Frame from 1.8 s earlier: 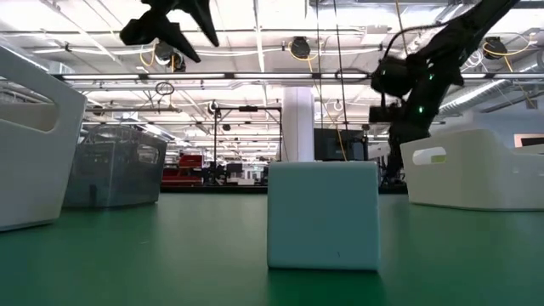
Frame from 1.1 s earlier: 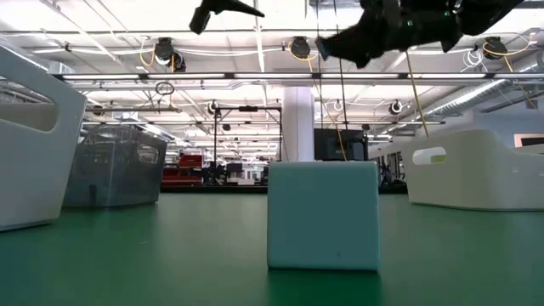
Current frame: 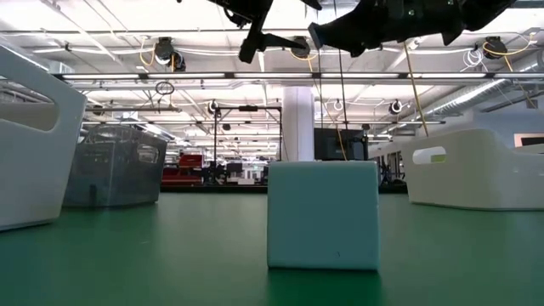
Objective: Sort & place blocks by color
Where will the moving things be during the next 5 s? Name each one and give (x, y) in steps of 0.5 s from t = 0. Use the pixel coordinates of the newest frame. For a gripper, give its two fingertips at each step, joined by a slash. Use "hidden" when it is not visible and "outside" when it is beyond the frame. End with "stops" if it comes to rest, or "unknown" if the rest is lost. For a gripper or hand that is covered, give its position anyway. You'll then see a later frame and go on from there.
small blue block: (316, 36) (311, 42) (309, 47) (309, 51) (309, 51) (308, 49) (308, 49) (312, 52) (314, 49) hidden hidden
robot's left gripper: (304, 46)/(319, 8) (319, 55)/(331, 26) (321, 53)/(334, 22) (316, 62)/(331, 30) (315, 63)/(331, 30) (316, 63)/(332, 30) (318, 59)/(327, 42) (317, 60)/(324, 48) (324, 47)/(329, 34) outside outside
robot's right gripper: (316, 31)/(314, 37) (305, 43)/(303, 48) (306, 58)/(305, 61) (307, 66)/(307, 68) (302, 48)/(303, 52) (304, 49)/(303, 54) (305, 47)/(304, 52) (313, 52)/(310, 66) (339, 32)/(338, 46) (346, 36)/(347, 47) (346, 36)/(347, 48)

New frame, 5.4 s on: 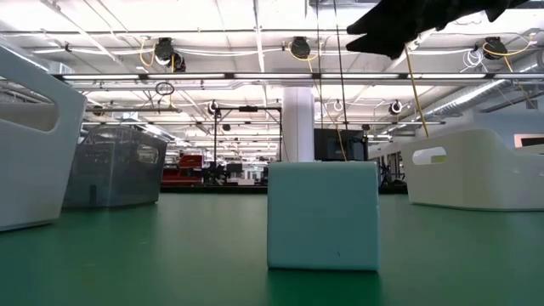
flat tan wooden block: hidden hidden hidden hidden hidden hidden hidden hidden hidden (295, 70) (298, 24)
robot's left gripper: outside outside outside outside (50, 23)/outside outside outside outside outside outside (183, 3)/outside
robot's right gripper: (346, 30)/(347, 46) (339, 42)/(341, 62) (319, 67)/(325, 88) (304, 76)/(310, 99) (297, 92)/(310, 114) (275, 116)/(295, 129) (275, 175)/(303, 184) (270, 201)/(297, 205) (282, 202)/(293, 203) (267, 104)/(277, 110) outside/(263, 3)

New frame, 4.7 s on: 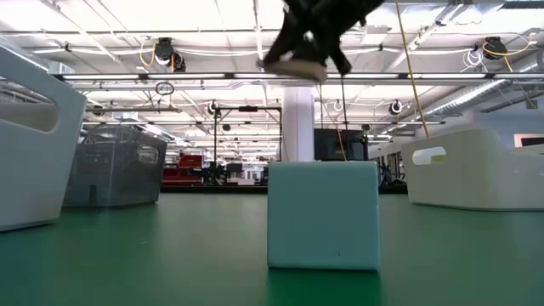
flat tan wooden block: (295, 70) (299, 2) hidden hidden hidden hidden hidden hidden hidden hidden hidden
robot's left gripper: outside (187, 7)/outside (193, 14)/outside (196, 17)/outside (205, 29)/outside (211, 38)/(229, 12) (211, 38)/(229, 12) (211, 38)/(229, 12) (208, 38)/(228, 8) (205, 35)/(224, 3) (205, 35)/(224, 3)
robot's right gripper: (267, 63)/(275, 71) outside outside outside outside outside outside outside/(379, 23) (294, 56)/(299, 80) (253, 102)/(260, 113) (264, 169)/(271, 170)

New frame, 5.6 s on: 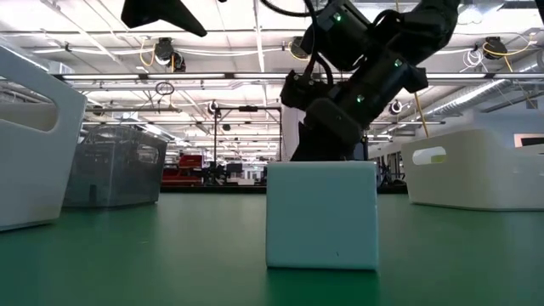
yellow-green block: hidden (260, 202) (261, 202) (262, 202) (264, 172) (263, 48) (288, 12) (360, 43) (494, 101) hidden hidden
robot's left gripper: (205, 35)/(223, 3) (205, 36)/(222, 4) (203, 37)/(221, 6) (203, 37)/(221, 5) (204, 37)/(221, 5) (204, 36)/(221, 5) (205, 36)/(222, 4) (206, 35)/(222, 5) (217, 51)/(235, 28) (235, 54)/(254, 33) (256, 40)/(273, 17)
robot's right gripper: (275, 188)/(280, 188) (258, 200)/(268, 206) (252, 181)/(260, 189) (253, 208)/(260, 210) (255, 177)/(259, 181) (252, 31)/(255, 45) outside/(266, 5) (348, 37)/(350, 54) (482, 106)/(487, 109) (539, 152)/(541, 151) (526, 159)/(527, 159)

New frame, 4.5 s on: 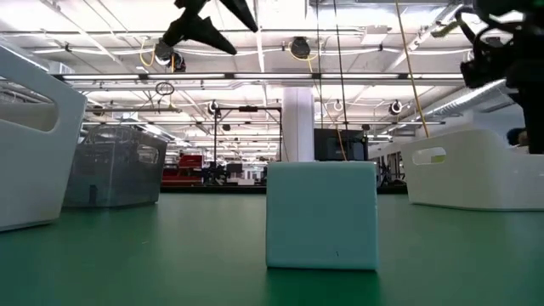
robot's left gripper: (235, 54)/(254, 33) (256, 40)/(273, 17) (257, 39)/(274, 16) (260, 33)/(277, 8) (261, 30)/(277, 5) (256, 42)/(272, 25) (241, 61)/(257, 51) (242, 64)/(257, 55) (240, 68)/(253, 61) (236, 73)/(250, 66) (236, 74)/(249, 68)
robot's right gripper: (539, 152)/(541, 151) (526, 159)/(527, 159) (394, 79)/(399, 92) (354, 43)/(360, 52) (315, 69)/(321, 75) (294, 107)/(303, 113) (272, 144)/(281, 149) (272, 175)/(280, 177) (273, 180)/(280, 184) (270, 165)/(276, 171) (278, 173)/(281, 175)

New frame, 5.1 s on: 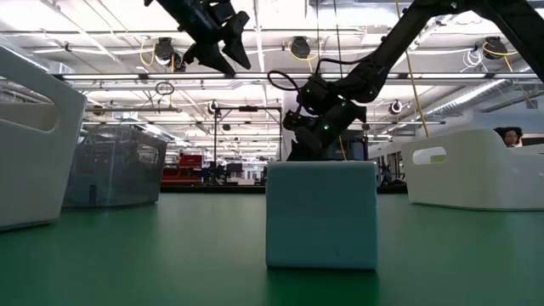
beige wooden block: hidden hidden (274, 188) (272, 148) (295, 71) (332, 18) hidden hidden hidden hidden hidden
robot's left gripper: (236, 74)/(249, 68) (235, 75)/(249, 68) (232, 78)/(246, 72) (231, 80)/(245, 73) (232, 79)/(249, 67) (248, 61)/(263, 44) (257, 48)/(272, 28) (264, 36)/(279, 12) (263, 36)/(278, 13) (252, 52)/(267, 34) (249, 54)/(265, 35)
robot's right gripper: (280, 175)/(282, 177) (283, 190)/(286, 190) (281, 189)/(284, 189) (275, 150)/(279, 153) (296, 74)/(300, 79) (328, 17)/(328, 27) outside outside outside outside outside

